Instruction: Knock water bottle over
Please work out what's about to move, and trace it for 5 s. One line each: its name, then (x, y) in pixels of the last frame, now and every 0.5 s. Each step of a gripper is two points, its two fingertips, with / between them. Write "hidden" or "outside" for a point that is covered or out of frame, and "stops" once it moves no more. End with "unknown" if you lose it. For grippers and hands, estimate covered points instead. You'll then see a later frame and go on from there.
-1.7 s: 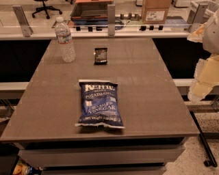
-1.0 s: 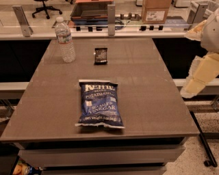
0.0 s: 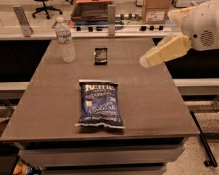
robot gripper with yellow fingers: (143, 63)/(169, 14) (133, 54)/(162, 9) (123, 46)/(155, 4) (104, 36)/(137, 1) (84, 34)/(118, 4) (68, 34)/(102, 9) (59, 35)/(93, 14) (55, 39)/(88, 18) (54, 42)/(87, 21) (53, 43)/(85, 23) (52, 44)/(83, 25)

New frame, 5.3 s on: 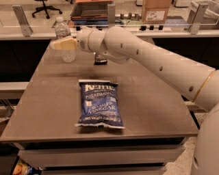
clear plastic water bottle: (65, 41) (65, 41) (65, 41) (64, 41) (64, 41) (63, 41) (63, 41) (65, 41) (68, 42) (70, 43) (70, 41)
robot gripper with yellow fingers: (51, 45)/(82, 27) (50, 46)/(80, 29) (51, 45)/(71, 30) (53, 41)/(65, 33) (54, 40)/(62, 35) (54, 40)/(62, 35) (54, 40)/(61, 35) (56, 40)/(62, 35) (58, 42)/(64, 36) (61, 44)/(66, 38) (61, 43)/(66, 38)

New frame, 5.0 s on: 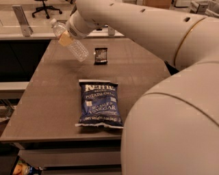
clear plastic water bottle: (70, 41) (67, 43) (65, 47) (64, 52) (60, 54) (56, 55) (53, 57) (54, 59) stops
robot gripper with yellow fingers: (61, 43)/(66, 38) (58, 46)/(63, 40) (57, 50)/(61, 44) (56, 55)/(59, 48) (53, 58)/(56, 51) (49, 61)/(53, 53) (47, 64)/(51, 55) (48, 67)/(51, 58) (49, 68)/(52, 59) stops

